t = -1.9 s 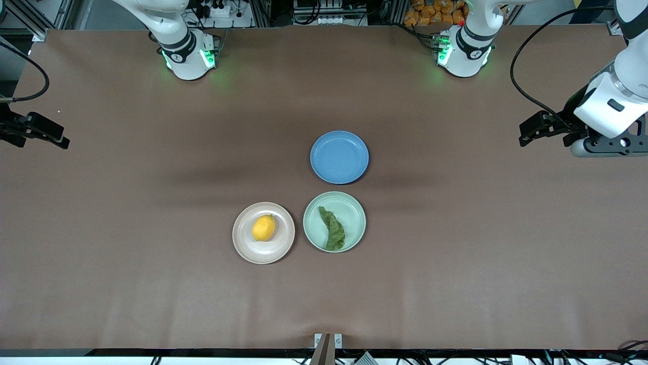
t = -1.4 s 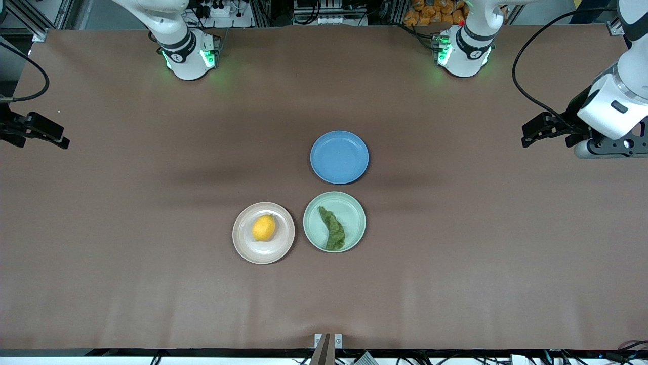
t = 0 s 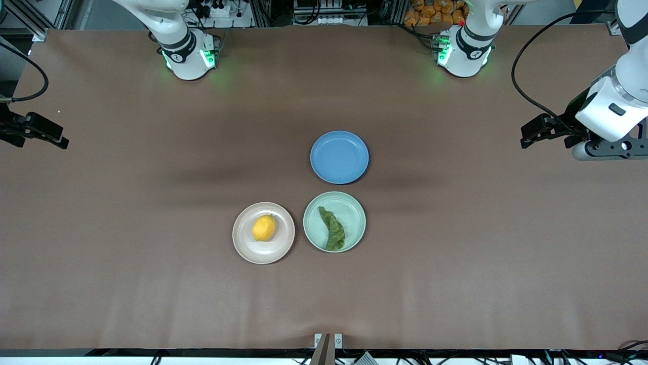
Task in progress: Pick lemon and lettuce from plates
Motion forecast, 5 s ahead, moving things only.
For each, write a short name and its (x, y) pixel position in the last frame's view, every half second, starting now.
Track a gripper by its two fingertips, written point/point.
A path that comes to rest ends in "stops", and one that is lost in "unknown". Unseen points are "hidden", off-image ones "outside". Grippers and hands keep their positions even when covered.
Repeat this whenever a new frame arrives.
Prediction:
robot's left gripper: (523, 146)/(563, 145) (522, 146)/(562, 145) (521, 147)/(561, 146) (514, 149)/(554, 148) (503, 160)/(541, 159) (470, 173)/(506, 176) (436, 184)/(469, 189) (392, 193)/(422, 200) (356, 205)/(383, 211) (339, 213)/(365, 217) (328, 221)/(354, 222)
robot's right gripper: (25, 144)/(66, 145) (25, 144)/(66, 145) (25, 144)/(66, 145) (30, 145)/(69, 147) (37, 153)/(74, 155) (51, 158)/(86, 159) (112, 206)/(140, 206) (172, 231)/(199, 230) (186, 235)/(212, 235) (217, 238)/(241, 243) (237, 235)/(260, 241)

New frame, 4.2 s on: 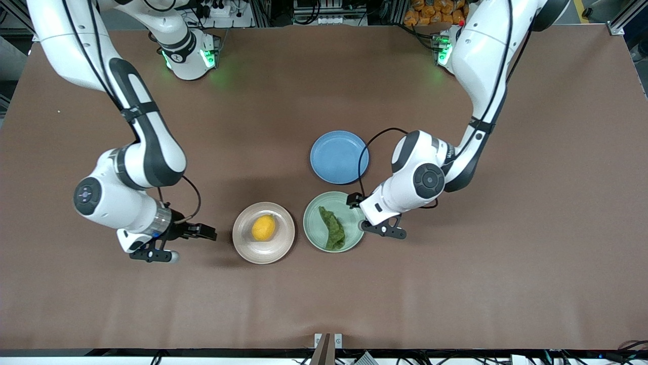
yellow lemon: (263, 228) (263, 228) (263, 228) (262, 229) (261, 229) (257, 231) (243, 235) (208, 236) (169, 236) (140, 239) (130, 243)
green lettuce leaf: (333, 229) (333, 229) (333, 229) (333, 229) (333, 229) (333, 229) (335, 228) (345, 223) (360, 219) (396, 217) (438, 214)
robot's left gripper: (351, 207)/(377, 213) (335, 215)/(361, 218) (325, 222)/(351, 222) (325, 226)/(349, 225) (330, 229)/(341, 228) (336, 229)/(336, 229) (337, 229)/(337, 229) (349, 222)/(349, 222) (363, 220)/(363, 220) (399, 216)/(400, 216) (442, 213)/(443, 213)
robot's right gripper: (189, 236)/(215, 237) (227, 237)/(251, 242) (243, 231)/(266, 238) (253, 225)/(277, 232) (253, 229)/(270, 235) (250, 231)/(267, 237) (237, 234)/(254, 242) (202, 238)/(221, 244) (160, 237)/(181, 241) (119, 240)/(140, 241) (113, 245)/(138, 244)

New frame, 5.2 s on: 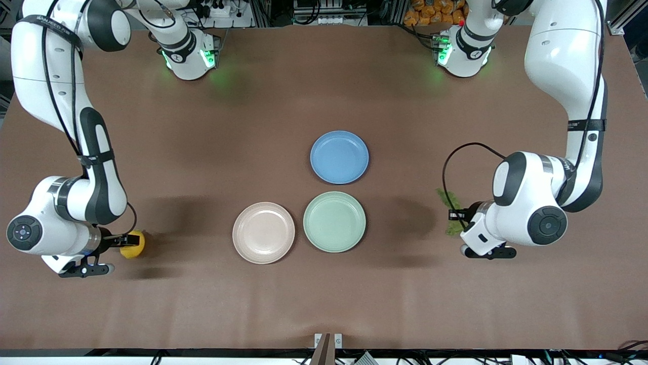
robot's left gripper: (456, 213)/(457, 213) (466, 211)/(467, 211) (469, 212)/(469, 212) (467, 215)/(478, 215) (463, 218)/(492, 218) (464, 217)/(494, 217) (459, 205)/(487, 206) (463, 181)/(491, 182) (459, 161)/(486, 162) (458, 152)/(486, 154) (461, 144)/(490, 145)
robot's right gripper: (107, 245)/(136, 243) (110, 245)/(138, 242) (106, 226)/(135, 223) (84, 208)/(117, 205) (71, 186)/(104, 183) (48, 170)/(83, 169) (42, 164)/(78, 166) (28, 164)/(66, 167) (7, 153)/(48, 157) outside/(46, 154) (14, 140)/(57, 142)

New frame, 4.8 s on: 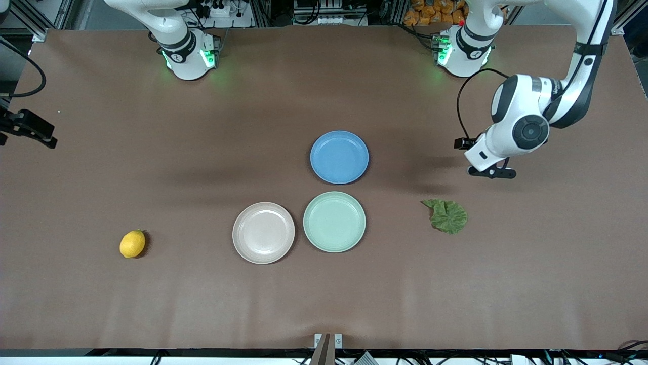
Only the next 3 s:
robot's left gripper: (460, 146)/(488, 148) (466, 142)/(495, 143) (483, 155)/(517, 156) (516, 149)/(556, 149) (545, 150)/(590, 149) (552, 156)/(598, 154) (549, 158)/(594, 157)

